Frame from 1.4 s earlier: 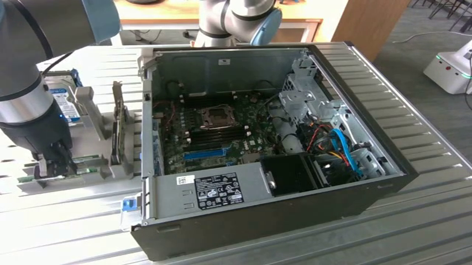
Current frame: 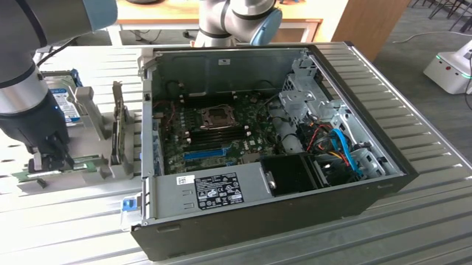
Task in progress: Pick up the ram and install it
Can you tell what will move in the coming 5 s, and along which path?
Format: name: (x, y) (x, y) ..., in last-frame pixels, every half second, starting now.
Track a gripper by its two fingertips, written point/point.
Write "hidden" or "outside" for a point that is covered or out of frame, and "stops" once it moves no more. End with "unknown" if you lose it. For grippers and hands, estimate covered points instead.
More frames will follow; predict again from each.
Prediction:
green RAM stick: (54, 172) (52, 169) (50, 166) (48, 163) (46, 160) (43, 156) (40, 153) (37, 149) (35, 146) (32, 143) (30, 139)
black robot gripper: (65, 169)/(65, 166) (63, 167)/(63, 164) (62, 164)/(62, 161) (60, 161)/(60, 158) (58, 158)/(58, 155) (56, 155)/(56, 152) (53, 151)/(53, 149) (51, 148)/(51, 145) (48, 144)/(48, 141) (45, 141)/(46, 138) (42, 137)/(43, 134)

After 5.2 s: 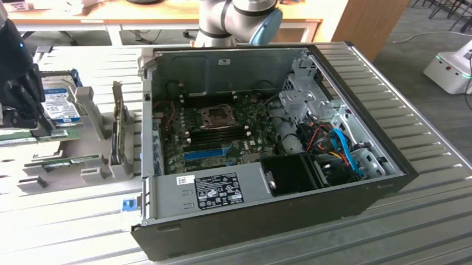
green RAM stick: (29, 138) (26, 135) (23, 132) (21, 128) (18, 124) (15, 121) (13, 117) (10, 113) (8, 110) (5, 107) (4, 105)
black robot gripper: (41, 135)/(42, 132) (39, 132)/(40, 129) (36, 129)/(37, 126) (34, 126)/(34, 123) (31, 122)/(32, 119) (28, 119)/(29, 116) (25, 115)/(26, 112) (22, 111)/(23, 108) (19, 107)/(20, 105) (17, 104)/(17, 101) (15, 102)/(16, 99)

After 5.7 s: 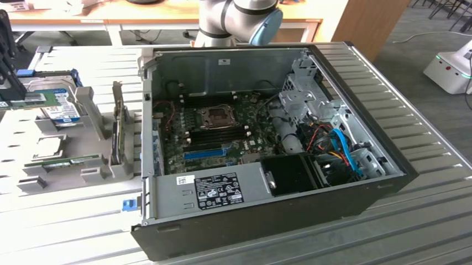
green RAM stick: (3, 103) (6, 103) (13, 102) (21, 101) (30, 100) (39, 99) (48, 99) (57, 98) (67, 97) (76, 97) (85, 96)
black robot gripper: (13, 100)/(14, 97) (16, 100)/(17, 97) (25, 99)/(26, 96) (35, 98)/(35, 95) (44, 97)/(45, 94) (54, 96)/(55, 93) (64, 96)/(65, 93) (74, 95)/(74, 92) (83, 95)/(84, 92) (92, 94)/(93, 91) (101, 94)/(102, 91)

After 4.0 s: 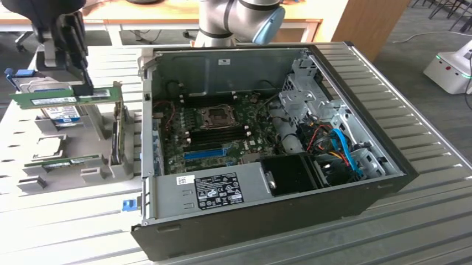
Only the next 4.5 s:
green RAM stick: (67, 97) (76, 97) (85, 96) (94, 96) (103, 95) (112, 95) (121, 94) (130, 93) (141, 93) (150, 92)
black robot gripper: (83, 95)/(84, 92) (92, 94)/(93, 91) (101, 94)/(102, 91) (110, 93)/(111, 90) (119, 93)/(120, 90) (128, 92)/(129, 89) (137, 91)/(138, 88) (147, 90)/(147, 87) (157, 90)/(158, 87) (166, 89)/(166, 86)

